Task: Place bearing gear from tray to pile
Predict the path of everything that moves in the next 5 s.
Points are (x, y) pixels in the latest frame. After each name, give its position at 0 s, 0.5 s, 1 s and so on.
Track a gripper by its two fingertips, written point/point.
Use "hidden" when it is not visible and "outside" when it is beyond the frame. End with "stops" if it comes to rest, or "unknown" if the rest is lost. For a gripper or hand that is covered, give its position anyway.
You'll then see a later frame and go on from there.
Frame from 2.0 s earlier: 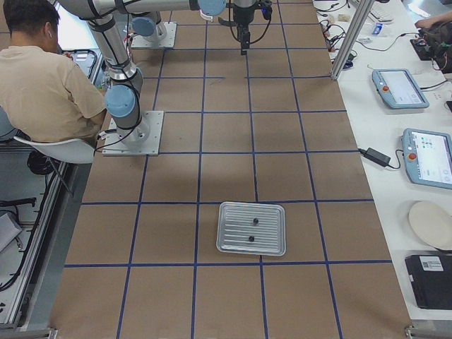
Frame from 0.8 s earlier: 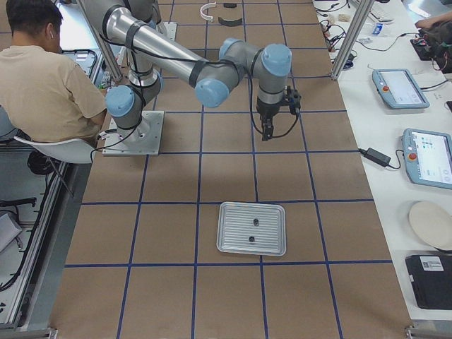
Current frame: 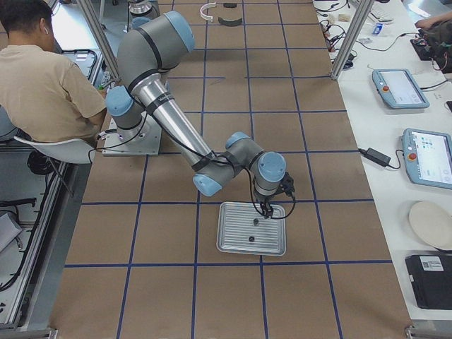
small black bearing gear: (256, 222) (256, 222) (256, 222) hidden hidden hidden hidden (247, 95) (243, 86) (236, 72) hidden
robot's right gripper: (257, 193)/(264, 213) (254, 205)/(261, 224) (252, 211)/(257, 227) (254, 216)/(258, 227) (255, 219)/(257, 225) (258, 209)/(259, 214) (267, 147)/(268, 152) (251, 101)/(252, 105) (241, 72)/(240, 75) (233, 65)/(232, 68) (248, 60)/(248, 72)

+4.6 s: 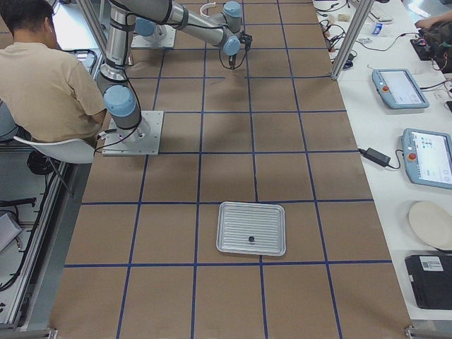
robot's left gripper: outside outside/(244, 0) (242, 10)/(243, 19) (236, 42)/(238, 52) (233, 58)/(234, 68) (233, 62)/(234, 72) (234, 66)/(234, 71) (238, 60)/(238, 62) (241, 30)/(240, 32) (236, 11)/(236, 14) (234, 7)/(233, 9)
robot's right gripper: (234, 64)/(234, 68) (253, 64)/(254, 76) (268, 97)/(271, 112) (263, 139)/(269, 156) (248, 175)/(256, 193) (246, 202)/(258, 220) (249, 222)/(265, 239) (245, 225)/(263, 239) (241, 229)/(260, 241) (240, 232)/(256, 242) (244, 235)/(254, 241)

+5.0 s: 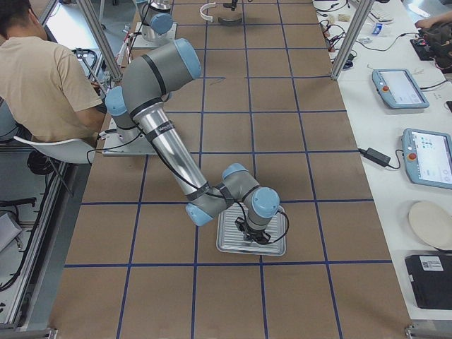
small black bearing gear: hidden hidden hidden (268, 121) (260, 109) (249, 92) (238, 76) (235, 71) (235, 71) (235, 71) hidden
robot's left gripper: (234, 7)/(233, 9) (234, 5)/(233, 10) (237, 2)/(234, 10) outside/(238, 7) outside outside outside outside (240, 11)/(240, 20) (233, 46)/(234, 56) (230, 62)/(231, 72)
robot's right gripper: (244, 235)/(254, 241) (249, 225)/(254, 229) (270, 185)/(274, 189) (272, 132)/(274, 136) (252, 93)/(253, 96) (239, 70)/(239, 73) (235, 66)/(234, 69) (245, 64)/(244, 75) (257, 67)/(259, 80) (245, 52)/(247, 65) (245, 48)/(246, 62)

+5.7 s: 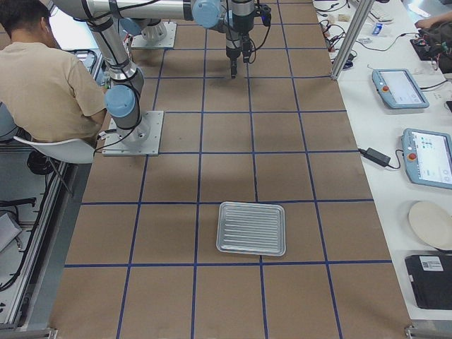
robot's left gripper: (234, 66)/(234, 76) (235, 69)/(235, 75) (237, 68)/(238, 72) (244, 48)/(245, 52) (243, 23)/(242, 26) (237, 13)/(236, 16) (235, 11)/(234, 14) (234, 12)/(233, 15) (233, 10)/(232, 16) (235, 1)/(234, 10) outside

